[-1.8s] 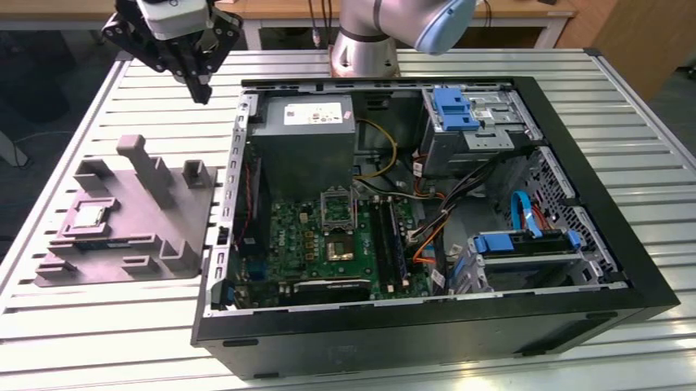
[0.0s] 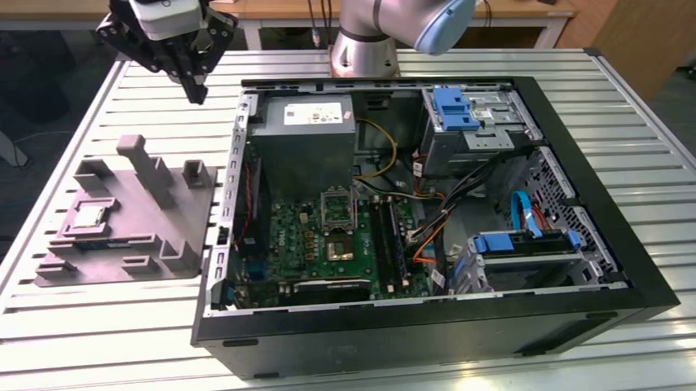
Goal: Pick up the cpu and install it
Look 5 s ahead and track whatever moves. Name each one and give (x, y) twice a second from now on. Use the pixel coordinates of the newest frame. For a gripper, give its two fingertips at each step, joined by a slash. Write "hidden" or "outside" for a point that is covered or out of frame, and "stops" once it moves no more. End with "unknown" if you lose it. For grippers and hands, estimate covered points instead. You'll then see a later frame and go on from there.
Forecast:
gripper: (202, 104)/(201, 104) (200, 104)/(200, 104) (199, 105)/(198, 105) (197, 105)/(196, 105) (195, 105)/(194, 105) (193, 106)/(193, 106) (192, 106)/(191, 106) (190, 106)/(189, 106) stops

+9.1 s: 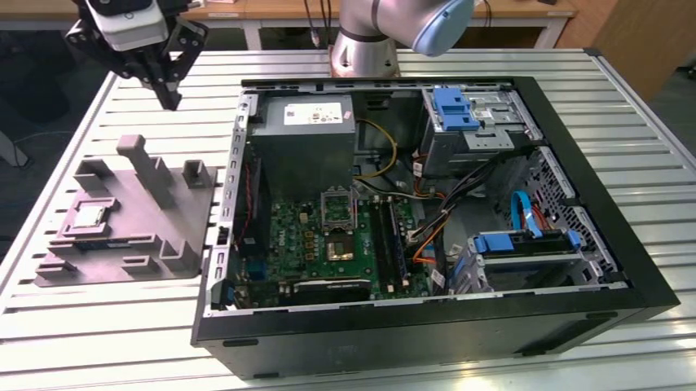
gripper: (176, 111)/(175, 111) (174, 111)/(174, 111) (172, 112)/(172, 112) (170, 112)/(170, 112) (169, 113)/(168, 113) (167, 113)/(167, 113) (166, 114)/(165, 114) (164, 114)/(164, 114) stops

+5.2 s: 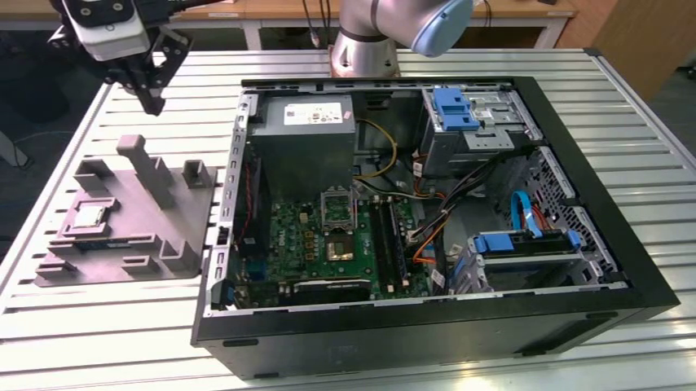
gripper: (159, 116)/(159, 116) (158, 117)/(157, 117) (155, 117)/(155, 117) (153, 118)/(152, 118) (150, 119)/(149, 119) (147, 119)/(147, 119) (145, 120)/(144, 120) (142, 120)/(142, 120) (140, 121)/(139, 121) stops

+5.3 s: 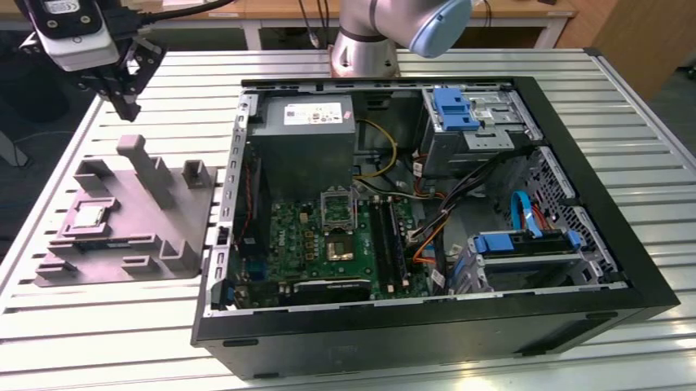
gripper: (135, 122)/(134, 122) (132, 123)/(132, 123) (130, 123)/(129, 123) (128, 124)/(127, 124) (126, 124)/(125, 124) (124, 125)/(123, 125) (122, 125)/(121, 125) (120, 126)/(120, 126) (118, 126)/(117, 126) stops

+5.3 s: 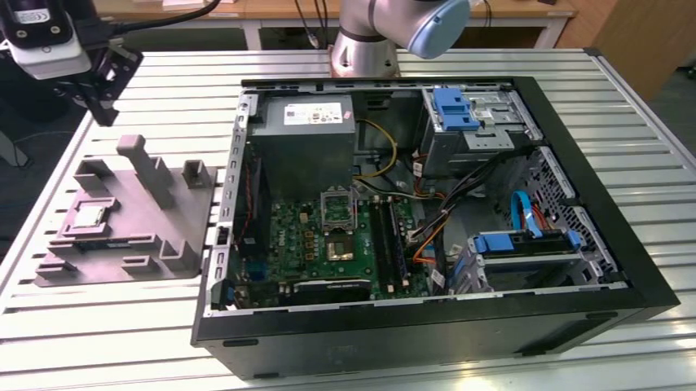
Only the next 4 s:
gripper: (112, 127)/(112, 127) (111, 128)/(110, 128) (108, 128)/(107, 128) (103, 129)/(103, 129) (90, 129)/(89, 129) (78, 130)/(77, 130) (64, 131)/(63, 131) (50, 132)/(49, 132) (35, 132)/(35, 132)

